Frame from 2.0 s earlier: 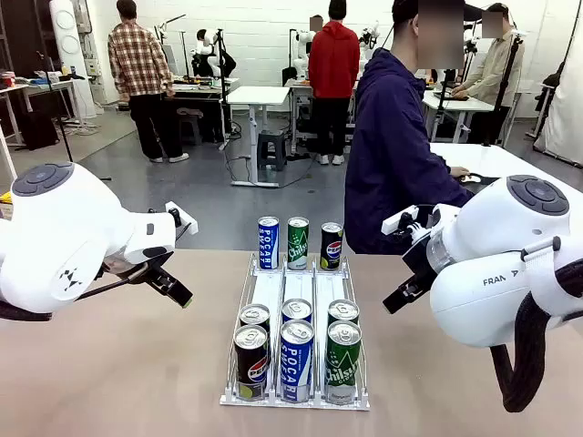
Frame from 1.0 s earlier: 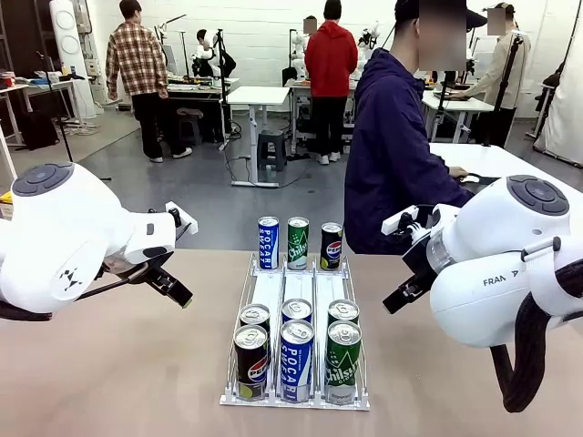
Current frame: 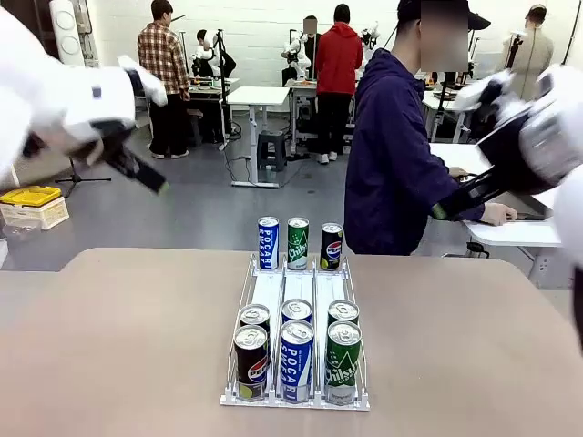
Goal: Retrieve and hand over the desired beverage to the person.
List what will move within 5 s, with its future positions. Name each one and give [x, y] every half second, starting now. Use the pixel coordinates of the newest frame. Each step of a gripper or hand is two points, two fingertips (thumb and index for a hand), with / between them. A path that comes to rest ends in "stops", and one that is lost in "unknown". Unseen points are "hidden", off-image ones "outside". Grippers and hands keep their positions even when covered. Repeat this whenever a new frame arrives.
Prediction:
black tray: [504, 197] [504, 197] [504, 197] [501, 195] [486, 186] [468, 189] [434, 182] [383, 178] [330, 174] [307, 175] [307, 182]
hand on the left: [515, 213]/[509, 220] [514, 213]/[509, 220] [514, 213]/[508, 220] [509, 211]/[503, 218] [487, 200]/[481, 208] [430, 194]/[423, 202] [374, 176]/[370, 184] [324, 162]/[320, 170] [270, 158]/[266, 167] [244, 158]/[239, 169] [238, 162]/[233, 175]
hand on the right: [466, 172]/[461, 177] [467, 172]/[461, 177] [467, 172]/[462, 177] [467, 170]/[461, 175] [465, 160]/[459, 166] [482, 169]/[475, 175] [473, 167]/[470, 175] [441, 172]/[435, 181] [393, 168]/[389, 179] [378, 163]/[376, 177] [385, 167]/[382, 183]
robot's left gripper: [163, 193]/[127, 168] [152, 160]/[111, 133] [102, 132]/[79, 132] [5, 120]/outside [2, 124]/outside stops
robot's right gripper: [482, 192]/[439, 213] [518, 169]/[469, 195] [581, 179]/[551, 187] outside outside stops

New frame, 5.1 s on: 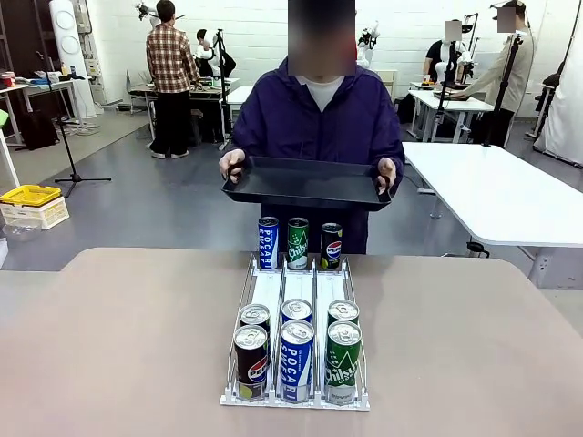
black tray: [307, 184] [289, 188] [287, 189] [295, 183] [306, 178] [308, 179] [312, 182] stops
blue Pocari Sweat can: [268, 243] [268, 243] [268, 243] [268, 243] [268, 243] [268, 243] [268, 243] [268, 215] [268, 186] [268, 196] [268, 215]
hand on the left: [237, 163]/[232, 177] [217, 166]/[212, 180] [212, 168]/[210, 183] [221, 164]/[219, 179] [231, 158]/[232, 176] [265, 176]/[248, 187] [281, 223]/[256, 227] [281, 192]/[255, 198] [281, 162]/[254, 169] [280, 172]/[255, 179] [280, 191]/[255, 199]
hand on the right: [386, 168]/[383, 185] [368, 174]/[366, 188] [365, 175]/[363, 189] [368, 171]/[368, 186] [370, 169]/[373, 184] stops

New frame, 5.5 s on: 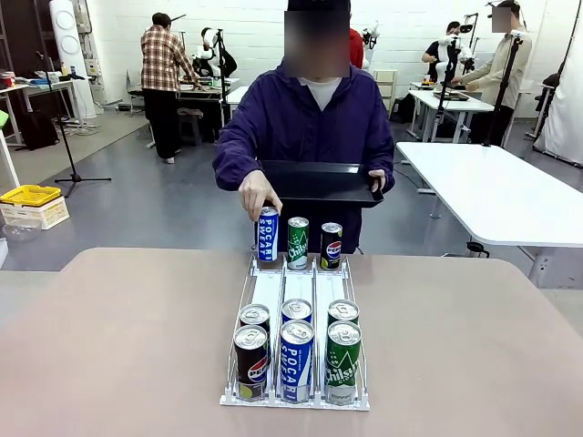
black tray: [312, 184] [313, 186] [314, 189] [309, 191] [301, 193] [303, 188] [312, 183] stops
hand on the left: [280, 211]/[256, 218] [266, 201]/[251, 214] [249, 184]/[244, 204] [236, 179]/[236, 199] [228, 181]/[227, 196] outside outside outside outside outside outside
hand on the right: [371, 173]/[375, 188] [372, 176]/[376, 190] [373, 178]/[378, 192] [368, 181]/[373, 194] [360, 183]/[364, 196] [362, 178]/[367, 190] [368, 174]/[373, 187] stops
robot's left gripper: [2, 125]/outside [2, 125]/outside [2, 125]/outside [67, 139]/[47, 154] [238, 202]/[185, 201] [271, 218]/[215, 223] [273, 219]/[216, 224] [293, 264]/[234, 262] [318, 310]/[260, 306] [322, 324]/[265, 320] [325, 330]/[269, 327]

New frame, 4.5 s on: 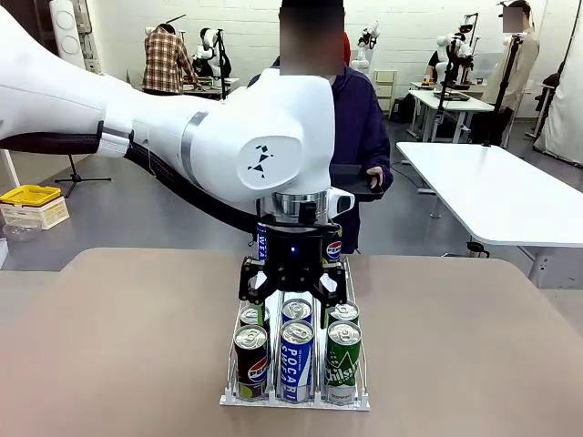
blue Pocari Sweat can: [296, 361] [296, 361] [296, 361] [296, 361] [296, 361] [295, 361] [294, 361] [291, 317] [288, 263] [284, 208] [284, 200]
blue Pocari Sweat can: [296, 337] [296, 337] [296, 337] [296, 337] [296, 337] [295, 337] [295, 337] [295, 343] [295, 352] [295, 360] [295, 361]
hand on the left: outside outside outside outside outside outside outside outside outside [243, 157]/[240, 172] [224, 163]/[221, 179]
hand on the right: [368, 172]/[373, 185] [369, 171]/[375, 185] [370, 171]/[375, 185] [370, 171]/[375, 185] [371, 172]/[376, 186] [372, 173]/[377, 186] [372, 173]/[378, 187] [375, 171]/[379, 185] [377, 169]/[381, 183] [380, 167]/[382, 182] [383, 166]/[384, 184]
robot's left gripper: [322, 324]/[265, 320] [325, 330]/[269, 327] [321, 332]/[266, 328] [319, 338]/[265, 334] [321, 344]/[266, 340] [303, 346]/[288, 345] [313, 343]/[279, 342] [310, 331]/[276, 327] [295, 229]/[258, 224] [303, 175]/[266, 173] [304, 178]/[268, 176]

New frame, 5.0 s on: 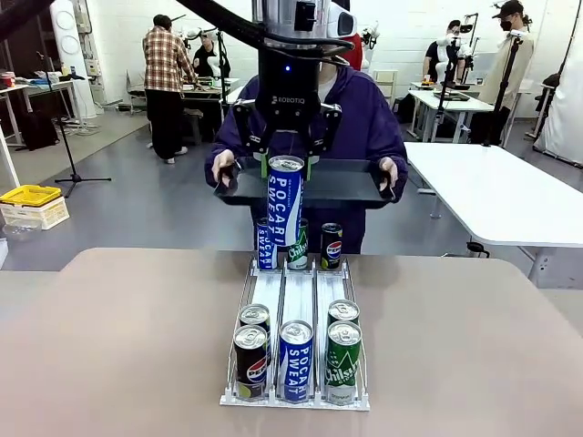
black tray: [305, 183] [296, 217] [295, 218] [295, 218] [296, 218] [297, 217] [298, 217] [298, 214] [298, 218] [300, 216] [301, 209]
blue Pocari Sweat can: [284, 200] [284, 200] [284, 200] [283, 200] [279, 196] [273, 188] [280, 189] [273, 187] [265, 192] [265, 190] [267, 183]
hand on the left: [224, 163]/[221, 179] [210, 187]/[207, 207] [206, 190]/[204, 212] [205, 191]/[204, 212] [206, 190]/[205, 212] [208, 188]/[207, 210] [211, 187]/[209, 209] [211, 185]/[210, 207] [213, 188]/[210, 210] [215, 186]/[213, 208] [217, 180]/[215, 200]
hand on the right: [383, 166]/[384, 184] [386, 197]/[386, 220] [384, 195]/[384, 219] [385, 195]/[385, 218] [386, 196]/[386, 218] [389, 197]/[389, 218] [390, 198]/[390, 218] [390, 196]/[390, 216] [387, 200]/[388, 220] [388, 199]/[391, 218] [387, 192]/[390, 211]
robot's left gripper: [304, 178]/[268, 176] [304, 178]/[268, 175] [304, 178]/[268, 175] [304, 178]/[268, 175] [290, 168]/[257, 169] [286, 161]/[254, 163] [297, 171]/[269, 172] [288, 168]/[261, 167] [279, 175]/[252, 174] [286, 168]/[248, 168] [291, 161]/[247, 162]

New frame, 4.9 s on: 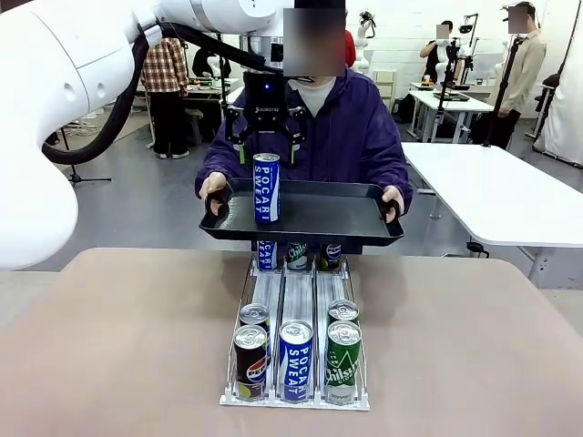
black tray: [301, 213] [301, 191] [303, 173] [305, 182] [303, 197] [303, 197] [303, 198] [306, 198] [302, 198] stops
blue Pocari Sweat can: [266, 188] [269, 167] [276, 151] [281, 164] [279, 181] [278, 182] [279, 183] [281, 183] [278, 181] stops
hand on the left: [216, 184]/[214, 205] [221, 166]/[219, 183] [233, 153]/[230, 167] [241, 164]/[238, 178] [240, 179]/[239, 193] [237, 179]/[234, 195] [247, 161]/[241, 181] [241, 183]/[232, 202] [238, 186]/[233, 199] stops
hand on the right: [388, 196]/[391, 215] [381, 178]/[385, 193] [374, 162]/[379, 178] [369, 176]/[374, 190] [364, 190]/[369, 204] [364, 191]/[368, 204] [364, 191]/[368, 205] [367, 191]/[372, 205] [378, 190]/[375, 215] [366, 194]/[372, 212] [334, 218]/[344, 235]
robot's left gripper: [290, 164]/[246, 164] [288, 108]/[238, 108] [243, 70]/[188, 77] [167, 167]/[111, 170] [164, 185]/[111, 193] [168, 184]/[114, 191] [143, 176]/[95, 181] [22, 139]/[7, 149] [14, 150]/[6, 163] stops

